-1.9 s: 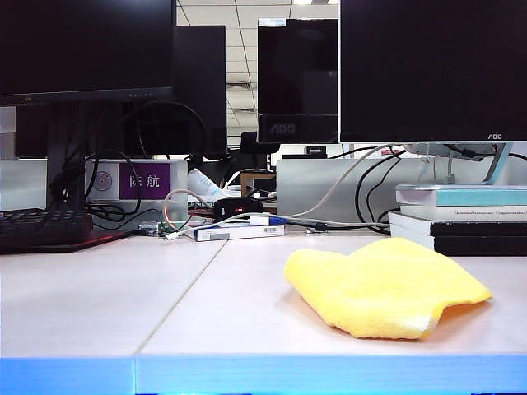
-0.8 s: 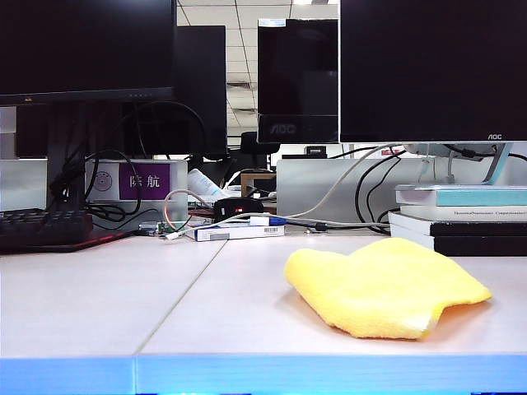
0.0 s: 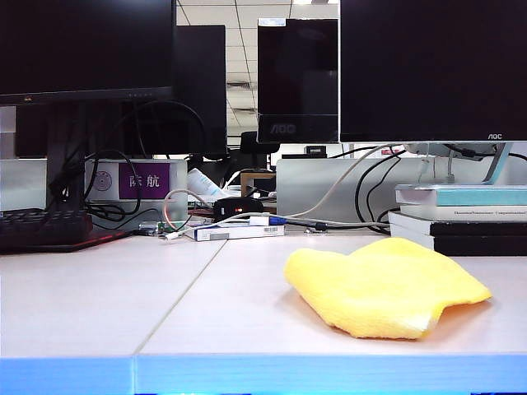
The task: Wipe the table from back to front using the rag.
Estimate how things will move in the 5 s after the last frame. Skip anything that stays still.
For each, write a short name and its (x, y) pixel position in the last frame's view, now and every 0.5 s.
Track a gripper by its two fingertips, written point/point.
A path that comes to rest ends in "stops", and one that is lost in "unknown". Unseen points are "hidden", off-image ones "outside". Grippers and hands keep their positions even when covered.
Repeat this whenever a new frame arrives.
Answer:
yellow rag: (385, 287) (386, 285) (387, 283) (385, 280) (388, 291) (384, 285) (366, 271) (350, 259) (341, 249) (340, 239) (338, 235)
robot's right gripper: outside (451, 43)/(454, 44) (371, 207)/(421, 213) (370, 290)/(375, 290) (379, 307)/(385, 307) (373, 291)/(378, 291) (352, 276)/(357, 276) (353, 265)/(357, 265) (335, 253)/(339, 254) (337, 240)/(340, 240) (333, 237)/(336, 237)

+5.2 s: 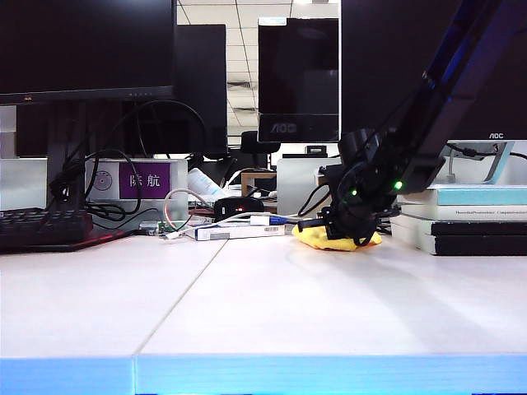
yellow rag: (337, 235) (325, 227) (327, 224) (322, 226) (319, 228) (315, 228) (308, 228) (302, 227) (304, 240) stops
robot's right gripper: (334, 237)/(337, 236) (322, 231)/(324, 231) (314, 233)/(338, 228) (304, 236)/(335, 222) (300, 237)/(331, 220) (307, 234)/(335, 219) (301, 204)/(312, 200) (283, 200)/(317, 194) (276, 170)/(307, 171) outside outside

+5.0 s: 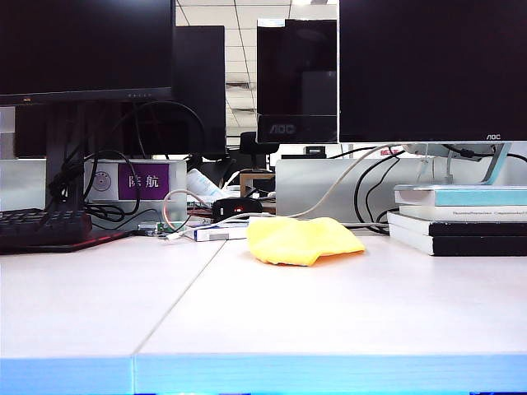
robot's left gripper: outside outside outside (29, 110)/(29, 110) (25, 156)/(25, 156) outside outside stops
robot's right gripper: outside outside outside outside outside outside outside outside outside (444, 55)/(444, 55) outside

